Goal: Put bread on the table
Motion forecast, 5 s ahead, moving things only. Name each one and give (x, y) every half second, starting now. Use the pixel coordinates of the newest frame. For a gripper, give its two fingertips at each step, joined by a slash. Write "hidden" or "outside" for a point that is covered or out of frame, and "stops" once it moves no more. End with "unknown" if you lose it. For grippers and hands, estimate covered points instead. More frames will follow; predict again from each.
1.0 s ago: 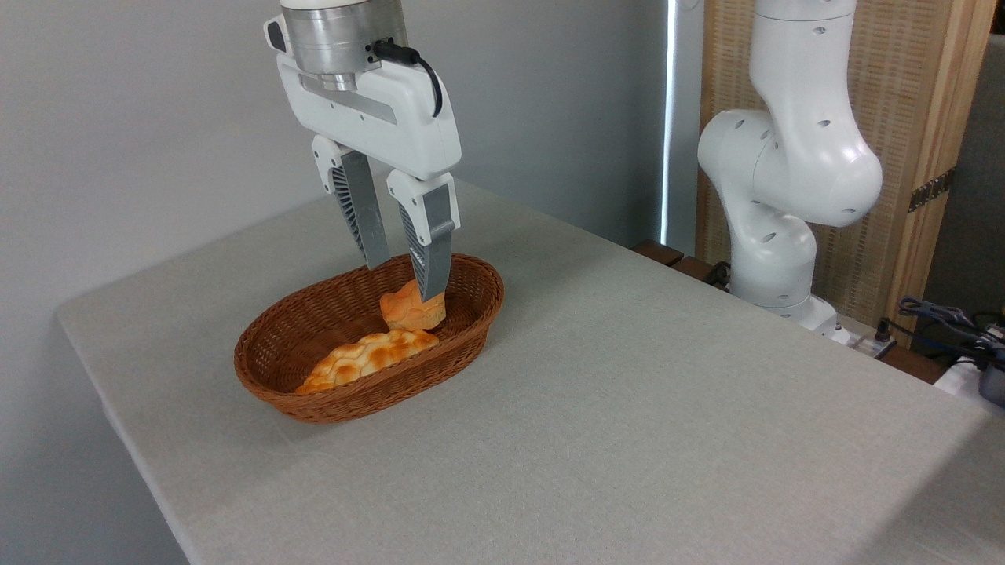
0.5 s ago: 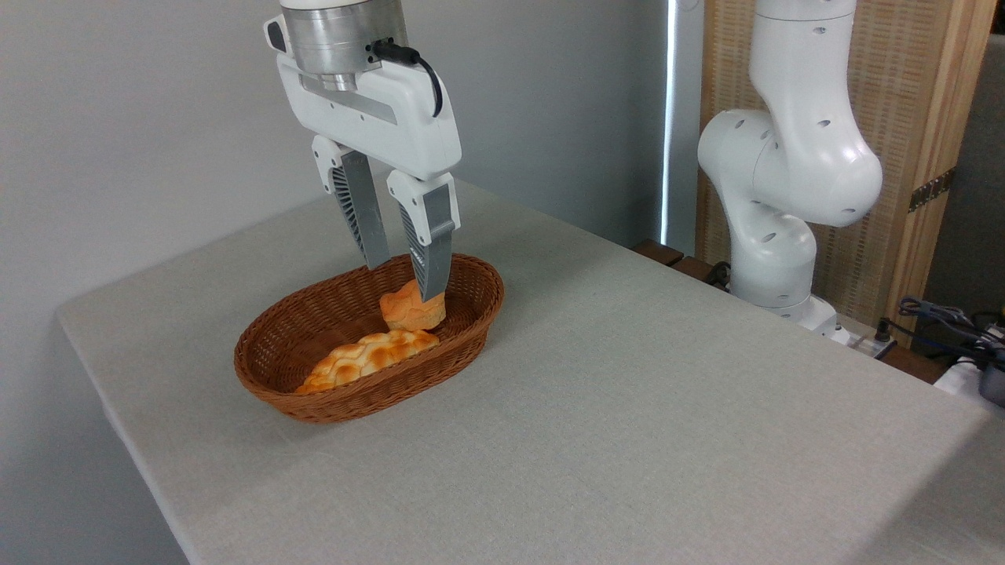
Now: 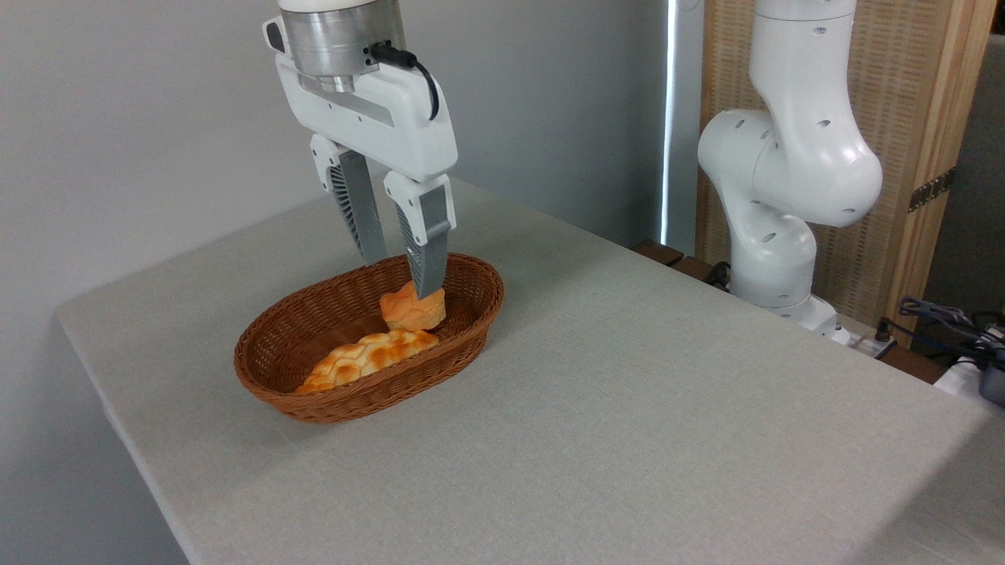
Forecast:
round orange bread roll: (413, 304) (413, 304) (410, 304) (407, 304) (408, 306) (408, 306) (400, 316) (393, 326) (386, 373) (379, 419) (384, 454)
robot gripper: (369, 264)/(422, 298) (349, 264)/(386, 300) (374, 282)/(408, 315) (399, 301)/(429, 330) (399, 303)/(427, 328) (402, 306)/(422, 323) (390, 313)/(414, 335) (378, 320)/(405, 347) (372, 367)/(402, 397) (365, 414)/(399, 448) (363, 426)/(403, 465)

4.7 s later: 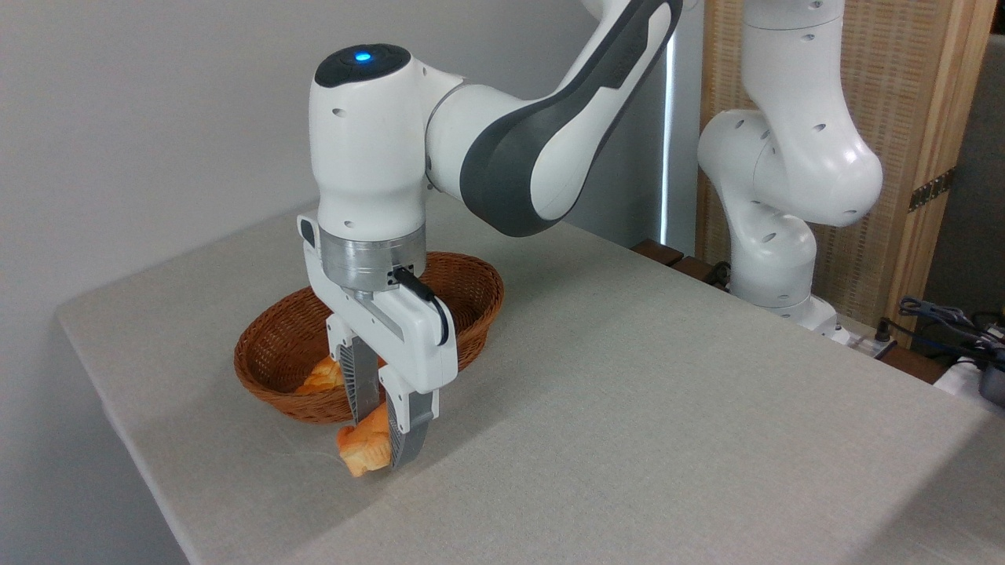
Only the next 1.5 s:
round orange bread roll: (377, 438) (389, 465) (396, 482) (396, 482)
robot gripper: (363, 433)/(397, 468) (363, 420)/(406, 464) (382, 386)/(431, 433) (377, 295)/(432, 334)

